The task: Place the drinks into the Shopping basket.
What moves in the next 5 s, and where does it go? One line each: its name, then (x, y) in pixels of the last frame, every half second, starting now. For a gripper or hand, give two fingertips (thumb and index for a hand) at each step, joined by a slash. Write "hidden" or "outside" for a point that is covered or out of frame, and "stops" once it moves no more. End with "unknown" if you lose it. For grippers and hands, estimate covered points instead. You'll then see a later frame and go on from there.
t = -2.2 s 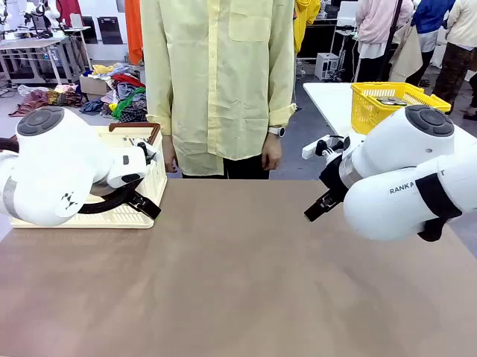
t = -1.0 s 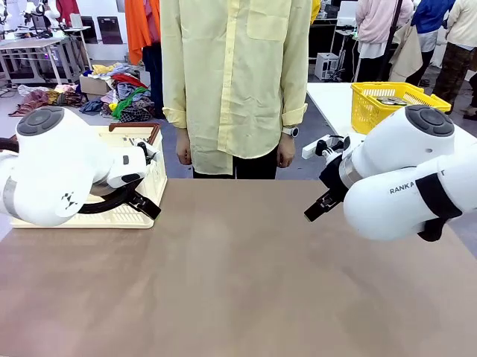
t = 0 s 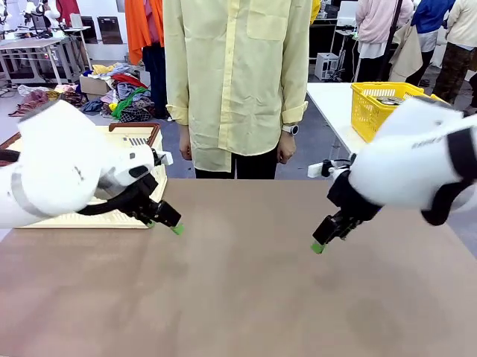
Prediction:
green soda can: (382, 111) (382, 111) (382, 111) (382, 111) (381, 109) (376, 97) (371, 86) (321, 147) (256, 231) (238, 266) (237, 267)
hand on the left: (191, 158)/(188, 160) (192, 164)/(188, 166) (198, 171)/(194, 173) (225, 173)/(220, 177) (261, 176)/(256, 181) (249, 176)/(244, 180) (237, 175)/(232, 179) (216, 163)/(212, 167) (199, 139)/(197, 142) (199, 135)/(197, 139) (202, 155)/(199, 158)
hand on the right: (279, 161)/(283, 164) (278, 166)/(283, 169) (282, 163)/(286, 166) (319, 132)/(324, 133) (381, 78)/(389, 78) (375, 79)/(386, 79) (370, 80)/(384, 81) (320, 150)/(339, 156) (255, 244)/(284, 244) (245, 240)/(269, 236) (276, 172)/(285, 176)
robot's left gripper: (180, 230)/(155, 224) (125, 154)/(110, 169) outside outside outside outside outside outside outside outside outside
robot's right gripper: (342, 237)/(318, 248) (410, 202)/(401, 181) outside outside stops

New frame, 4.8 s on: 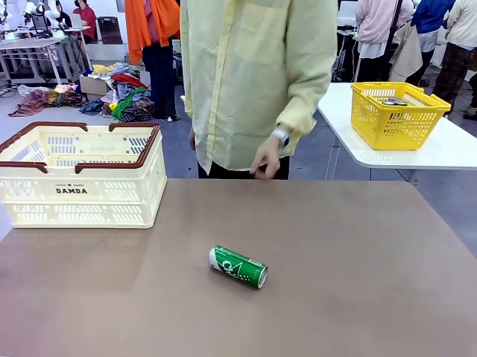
green soda can: (238, 266) (237, 268) (237, 268) (237, 268) (237, 268) (237, 268) (237, 268) (236, 271) (233, 276) (234, 273) (218, 257)
blue Pocari Sweat can: (392, 112) (392, 112) (392, 112) (392, 112) (392, 112) (392, 112) (392, 112) (392, 112) (395, 72) (360, 90) (251, 156)
hand on the left: (196, 147)/(194, 150) (211, 169)/(206, 172) (210, 172)/(207, 175) (208, 169)/(205, 172) (195, 160)/(192, 164) (200, 164)/(196, 168) (222, 171)/(218, 176) (230, 174)/(225, 178) (221, 171)/(217, 176) (205, 166)/(201, 171) (187, 158)/(184, 163)
hand on the right: (252, 173)/(264, 177) (312, 172)/(316, 175) (287, 176)/(292, 179) (291, 175)/(295, 178) (288, 170)/(292, 173) (275, 170)/(280, 173) (350, 98)/(359, 96) (382, 97)/(396, 96) (391, 68)/(405, 60) (352, 82)/(370, 76) (248, 138)/(256, 148)
robot's left gripper: outside (13, 122)/(4, 149) (174, 248)/(150, 234) (181, 261)/(157, 242) (181, 262)/(172, 232) (190, 263)/(213, 233) (196, 260)/(220, 230) (215, 279)/(234, 250) (222, 293)/(243, 266) (228, 286)/(243, 267) (224, 279)/(231, 269)

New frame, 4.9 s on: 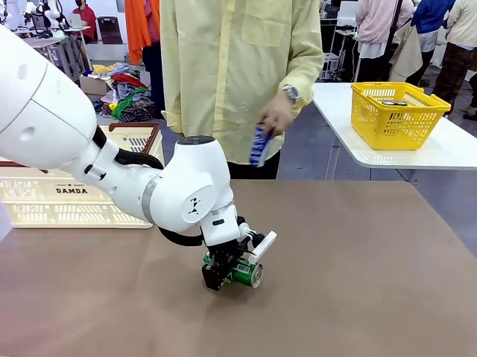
green soda can: (233, 269) (159, 206) hidden hidden hidden (51, 119) (64, 130) (73, 152) (74, 160) (76, 190) (77, 208)
blue Pocari Sweat can: (261, 144) (213, 204) (201, 226) (197, 235) stops
hand on the left: (189, 159)/(186, 164) (179, 154)/(177, 158) (179, 159)/(177, 162) (186, 166)/(183, 169) (197, 171)/(193, 174) (206, 173)/(203, 176) (209, 173)/(206, 177) (209, 163)/(207, 166) (202, 165)/(199, 168) (194, 167)/(191, 170) (191, 169)/(188, 172)
hand on the right: (259, 126)/(267, 136) (208, 184)/(212, 197) (201, 201)/(218, 217) (261, 179)/(274, 187) (301, 166)/(308, 167) (297, 175)/(304, 177) (303, 179)/(308, 182) (294, 174)/(299, 177) (290, 170)/(294, 174) (278, 173)/(283, 176) (273, 173)/(278, 177)
robot's left gripper: (228, 284)/(236, 273) (158, 232)/(166, 220) outside outside outside (49, 143)/(53, 132) (67, 147)/(72, 138) (74, 170)/(78, 162) (75, 172)/(80, 164) (71, 173)/(81, 157) (72, 165)/(82, 145)

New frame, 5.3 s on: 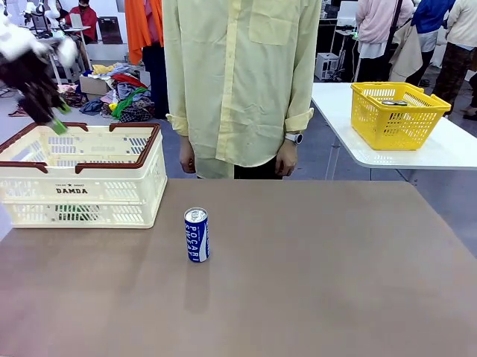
blue Pocari Sweat can: (387, 117) (387, 117) (387, 117) (387, 117) (387, 117) (387, 117) (389, 109) (402, 71) (337, 158) (272, 244) (260, 264)
hand on the left: (194, 170)/(191, 173) (202, 173)/(198, 176) (217, 175)/(213, 179) (231, 176)/(226, 181) (240, 176)/(234, 182) (246, 176)/(241, 182) (242, 175)/(237, 181) (228, 175)/(223, 178) (212, 165)/(208, 169) (196, 155)/(192, 159) outside
hand on the right: (277, 173)/(282, 176) (281, 172)/(286, 175) (287, 167)/(291, 170) (291, 161)/(295, 163) (305, 140)/(309, 142) (346, 108)/(355, 108) (387, 98)/(400, 97) (393, 70)/(407, 63) (327, 149)/(347, 150) (261, 229)/(286, 238) (248, 242)/(277, 256)
robot's left gripper: (64, 136)/(70, 116) outside outside outside outside outside outside/(2, 180) (174, 167)/(143, 179) (217, 181)/(182, 186) (209, 191)/(173, 193) (102, 114)/(72, 135)

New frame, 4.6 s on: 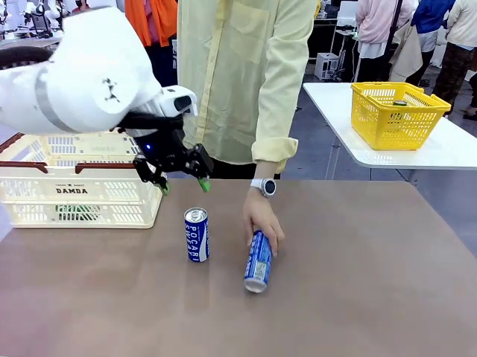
hand on the left: (192, 152)/(189, 157) outside (194, 158)/(191, 161) (211, 168)/(207, 171) (210, 172)/(206, 176) (209, 172)/(206, 175) (207, 165)/(204, 168) (199, 163)/(196, 167) (193, 162)/(190, 167) (192, 164)/(189, 168) (192, 167)/(189, 170)
hand on the right: (248, 245)/(274, 255) (247, 241)/(277, 256) (270, 181)/(282, 184) (303, 167)/(309, 170) (304, 174)/(310, 178) (302, 178)/(308, 181) (293, 177)/(300, 179) (284, 173)/(289, 176) (278, 172)/(283, 175) (277, 173)/(281, 176) (275, 174)/(280, 177)
robot's left gripper: (206, 189)/(170, 191) (51, 102)/(27, 128) outside (128, 138)/(94, 159) (197, 174)/(158, 183) (204, 196)/(168, 202) (211, 209)/(176, 213) (215, 228)/(180, 231) (215, 230)/(180, 232) (211, 235)/(188, 236) (210, 234)/(189, 235)

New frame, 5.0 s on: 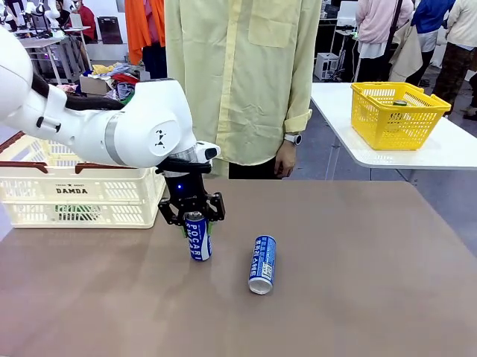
blue Pocari Sweat can: (198, 234) (167, 163) (135, 91) (99, 108) (104, 152) (111, 172) (116, 187) stops
robot's left gripper: (210, 234)/(189, 235) (197, 174)/(174, 175) (151, 81)/(129, 83) (105, 102)/(83, 105) (116, 152)/(96, 156) (118, 169)/(99, 172) (120, 176)/(100, 179) (128, 168)/(97, 173) (130, 108)/(96, 118) (78, 104)/(63, 138) outside/(1, 205)

